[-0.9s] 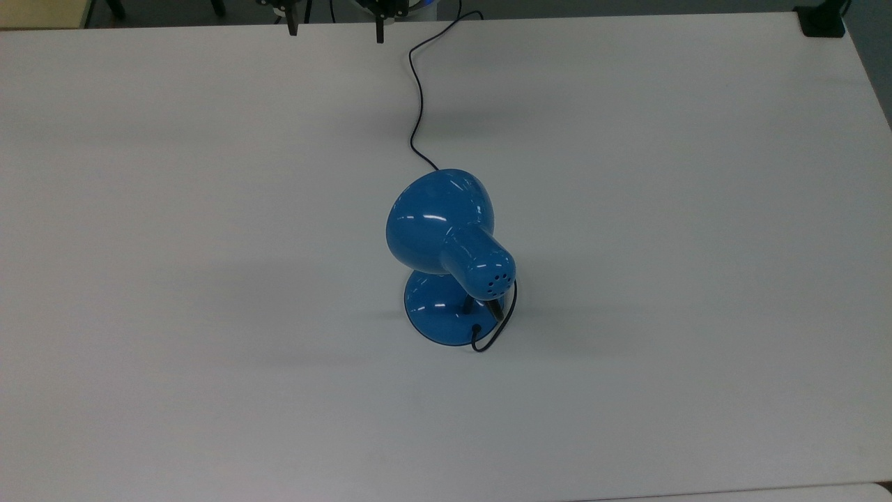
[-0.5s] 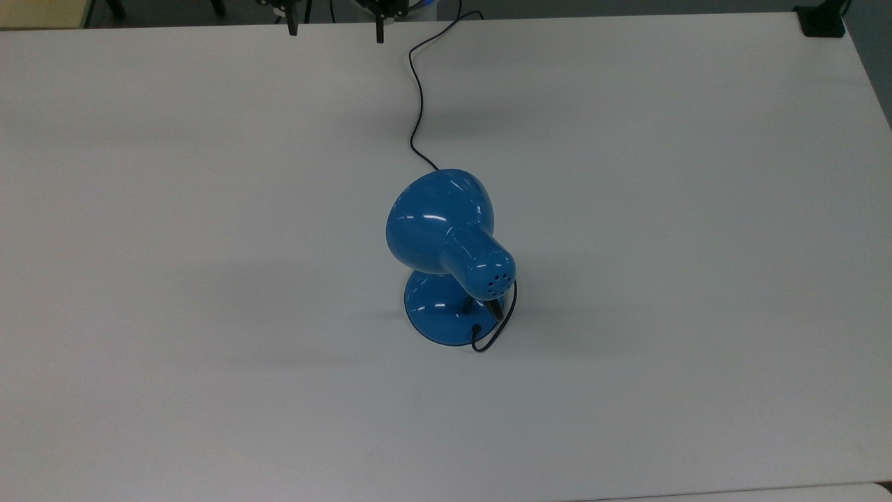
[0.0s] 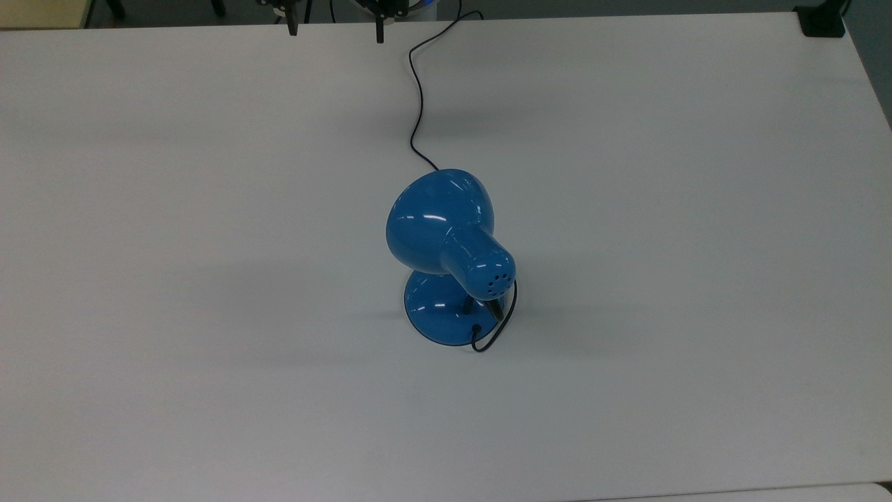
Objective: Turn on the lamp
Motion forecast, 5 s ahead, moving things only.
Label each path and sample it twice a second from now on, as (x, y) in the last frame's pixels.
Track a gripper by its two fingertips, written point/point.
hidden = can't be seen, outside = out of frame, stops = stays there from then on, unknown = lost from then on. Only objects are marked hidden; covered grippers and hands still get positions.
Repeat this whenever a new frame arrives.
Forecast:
black two-finger gripper: (293, 33)/(381, 42) (293, 33)/(381, 42) (322, 44)/(354, 47) (333, 47)/(342, 47) (337, 52)/(344, 52) (369, 102)/(375, 102) (406, 163)/(412, 162) (443, 224)/(449, 222) (447, 247)/(453, 246) (442, 257)/(447, 256) (437, 262)/(443, 260)

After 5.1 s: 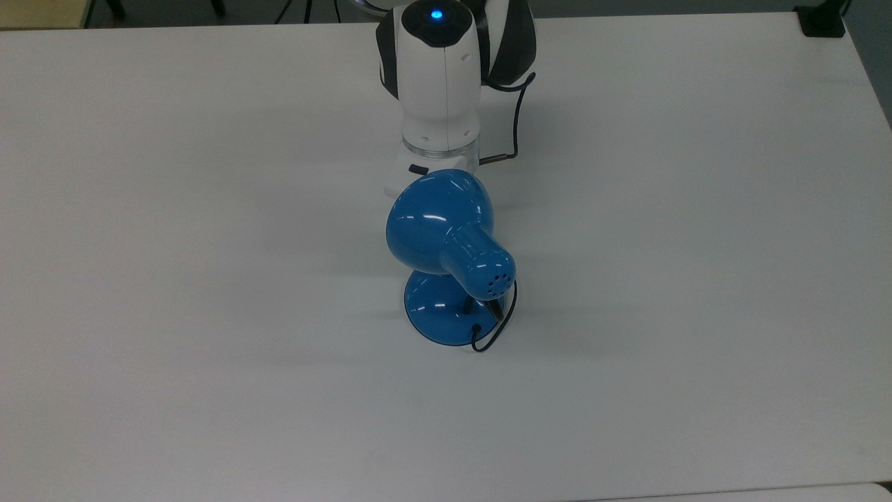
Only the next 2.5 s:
black two-finger gripper: (436, 262)/(442, 261) (435, 264)/(441, 262) (435, 266)/(440, 265) (429, 222)/(434, 221) (395, 135)/(406, 135) (336, 75)/(379, 78)

